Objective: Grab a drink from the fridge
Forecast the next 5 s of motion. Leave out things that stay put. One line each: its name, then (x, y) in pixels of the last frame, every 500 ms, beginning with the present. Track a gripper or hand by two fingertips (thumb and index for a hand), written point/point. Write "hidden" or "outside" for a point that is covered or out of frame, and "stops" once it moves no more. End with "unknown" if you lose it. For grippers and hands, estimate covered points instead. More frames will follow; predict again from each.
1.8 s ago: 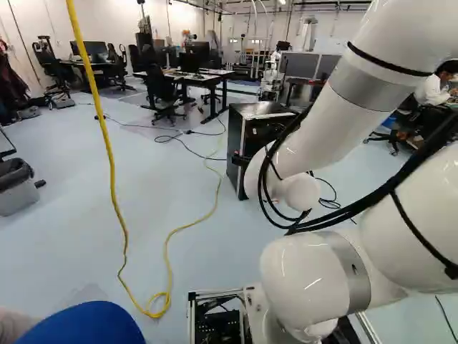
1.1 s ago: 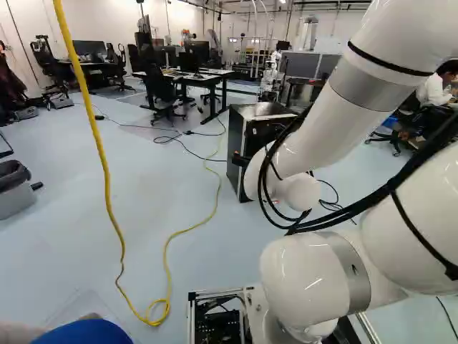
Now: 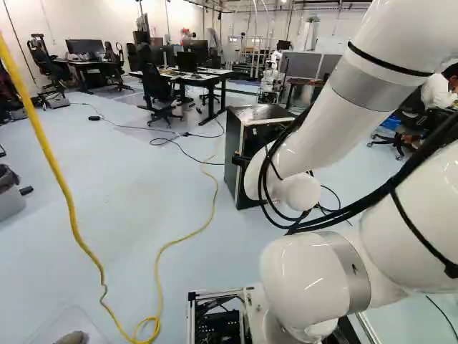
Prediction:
black mini fridge door: (267, 165) (267, 167) (271, 170) (278, 173) (278, 177) (278, 181) (277, 183) stops

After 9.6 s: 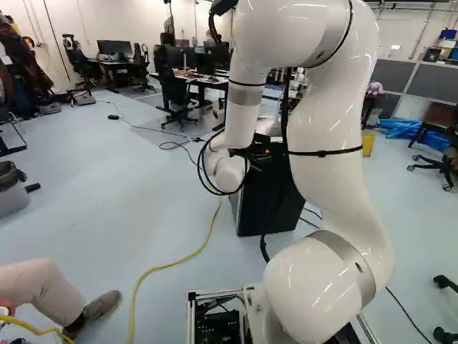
black mini fridge door: (276, 186) (276, 186) (276, 186) (276, 186) (276, 186) (276, 186) (276, 186) (276, 186) (276, 186) (278, 191) (280, 196)
robot's right gripper: (240, 143)/(266, 151) (239, 147)/(264, 155) (238, 147)/(262, 156) (240, 146)/(264, 157) (245, 147)/(267, 159) (244, 145)/(265, 158) (245, 146)/(266, 159) (247, 147)/(268, 160) (249, 148)/(269, 162) (251, 149)/(271, 164) (254, 151)/(273, 167)

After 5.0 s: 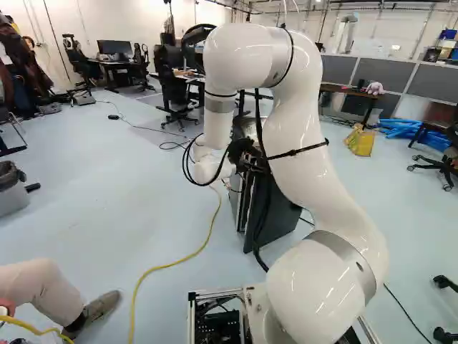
black mini fridge door: (280, 196) (281, 199) (282, 201) (283, 202) (284, 204) (287, 207) (293, 211) (302, 215) (316, 216) (329, 218) (341, 218)
robot's right gripper: (254, 151)/(273, 167) (257, 154)/(277, 171) (260, 158)/(281, 175) (264, 162)/(285, 180) (269, 164)/(291, 183) (276, 167)/(299, 187) (288, 173)/(313, 194) (307, 180)/(331, 204) (328, 188)/(350, 216) (351, 193)/(366, 224) (369, 193)/(374, 223)

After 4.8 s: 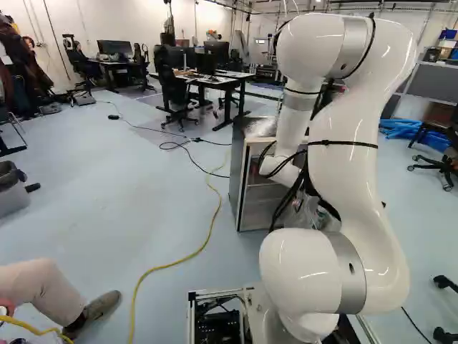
black mini fridge door: (338, 219) (345, 216) (351, 214) stops
robot's right gripper: (362, 194)/(372, 225) (376, 191)/(377, 221) (387, 188)/(381, 216) (392, 189)/(385, 217) (390, 184)/(397, 215) (380, 178)/(400, 207) (362, 172)/(392, 198) (341, 168)/(376, 190) (316, 167)/(352, 183) (294, 169)/(327, 180) (274, 173)/(304, 179)

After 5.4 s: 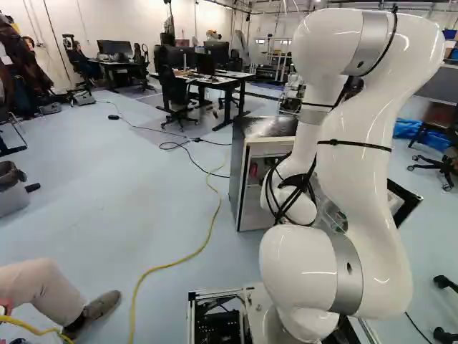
hand on the left: (0, 308)/(11, 312) (0, 308)/(11, 313) (0, 308)/(13, 313) (4, 306)/(21, 313) (11, 302)/(31, 306) (19, 298)/(42, 299) stops
robot's right gripper: (265, 178)/(293, 182) (260, 181)/(286, 184) (260, 182)/(285, 184) (261, 182)/(285, 184) (264, 182)/(287, 184) (267, 182)/(289, 183) (266, 184)/(288, 185) (263, 186)/(284, 187) (261, 186)/(281, 186) (260, 183)/(280, 183) (262, 179)/(283, 180)

